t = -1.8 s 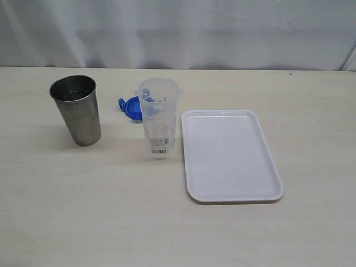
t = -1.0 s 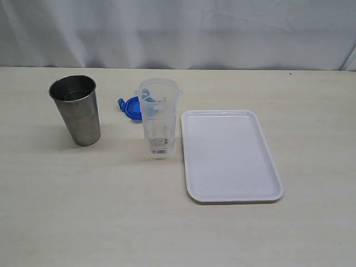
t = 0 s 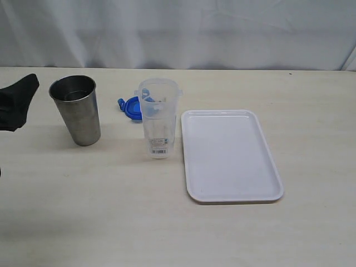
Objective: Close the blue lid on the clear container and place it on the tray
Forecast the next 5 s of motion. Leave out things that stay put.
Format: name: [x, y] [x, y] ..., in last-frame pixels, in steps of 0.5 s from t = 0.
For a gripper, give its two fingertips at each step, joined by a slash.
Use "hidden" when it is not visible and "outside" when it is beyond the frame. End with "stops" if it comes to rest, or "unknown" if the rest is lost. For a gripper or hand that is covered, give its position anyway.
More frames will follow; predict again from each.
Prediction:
stainless steel cup: [77, 110] [77, 110] [77, 110] [78, 109] [79, 109] [80, 109] [80, 109] [80, 109] [85, 112] [85, 112] [86, 99]
robot's left gripper: outside/[32, 78] [17, 96]/[62, 109] [48, 108]/[85, 125] [56, 102]/[91, 119] [67, 97]/[101, 114] [70, 87]/[104, 104] [71, 87]/[104, 104] [75, 89]/[102, 103] [83, 92]/[108, 107] [83, 91]/[108, 106] [87, 86]/[112, 102]

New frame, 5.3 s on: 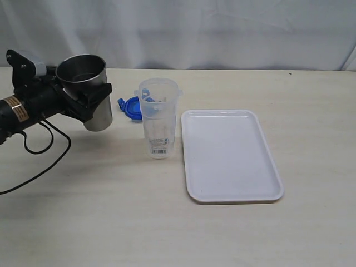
stainless steel cup: [87, 91] [90, 65] [110, 54] [112, 59] [122, 62] [121, 60] [119, 60] [120, 58] [122, 57] [125, 57] [126, 57]
robot's left gripper: [84, 69]/[110, 85] [89, 42]/[117, 59] [109, 27]/[136, 47] [109, 34]/[136, 51] [121, 38]/[149, 56] [121, 33]/[148, 60] [120, 36]/[145, 66] [122, 34]/[144, 69] [123, 33]/[143, 70] [126, 32]/[144, 71] [127, 33]/[143, 74]

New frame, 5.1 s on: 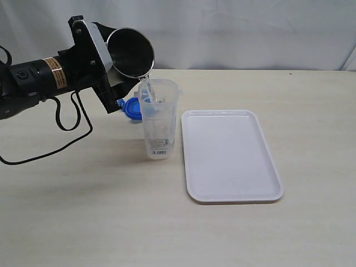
stainless steel cup: [126, 57] [125, 56] [125, 55] [124, 55] [124, 56] [124, 57] [121, 59] [117, 63] [99, 65] [67, 65] [72, 68]
robot's left gripper: [127, 34]/[143, 74] [126, 32]/[142, 73] [126, 31]/[141, 72] [127, 30]/[141, 72] [128, 30]/[141, 72] [126, 34]/[139, 75] [124, 35]/[140, 74] [118, 34]/[142, 67] [96, 47]/[127, 60] [56, 37]/[86, 45] [69, 44]/[96, 52]

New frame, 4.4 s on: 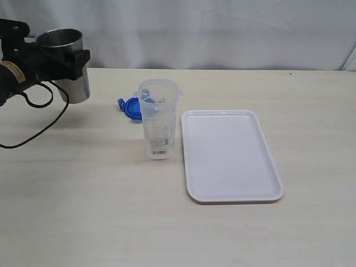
stainless steel cup: [66, 65] [71, 67] [76, 69] [82, 71] [82, 71] [82, 71] [82, 71] [81, 71] stops
robot's left gripper: [59, 44]/[90, 51] [67, 40]/[95, 48] [75, 50]/[101, 57] [76, 53]/[101, 62] [75, 54]/[101, 61] [75, 56]/[101, 64] [70, 62]/[102, 72] [71, 72]/[103, 80] [71, 78]/[102, 84] [58, 79]/[91, 85] [42, 75]/[79, 83]

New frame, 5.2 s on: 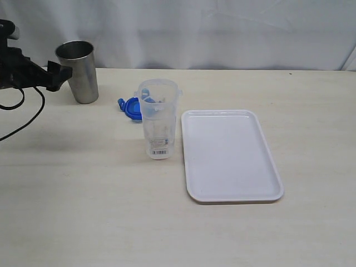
robot's left gripper: [33, 61]/[72, 71] [33, 62]/[72, 72] [27, 65]/[68, 73] [28, 86]/[49, 90] [56, 93]/[80, 91] [69, 104]/[76, 106] [73, 123]/[87, 127] [102, 121]/[117, 122] [110, 106]/[125, 110] [112, 105]/[124, 106] [107, 107]/[121, 108]

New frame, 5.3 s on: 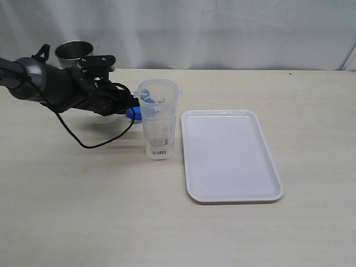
blue lid: [138, 108] [138, 108] [138, 108] [141, 108] [139, 107] [139, 107] [139, 107] [138, 112] [122, 120] [101, 141] [91, 164]
robot's left gripper: [117, 103]/[131, 104] [114, 104]/[128, 104] [113, 103]/[127, 103] [113, 108]/[127, 108] [118, 94]/[132, 94] [120, 101]/[134, 101] [127, 99]/[128, 99] [130, 103]/[130, 103] [110, 107]/[111, 107] [88, 126]/[89, 126] [60, 157]/[72, 157]

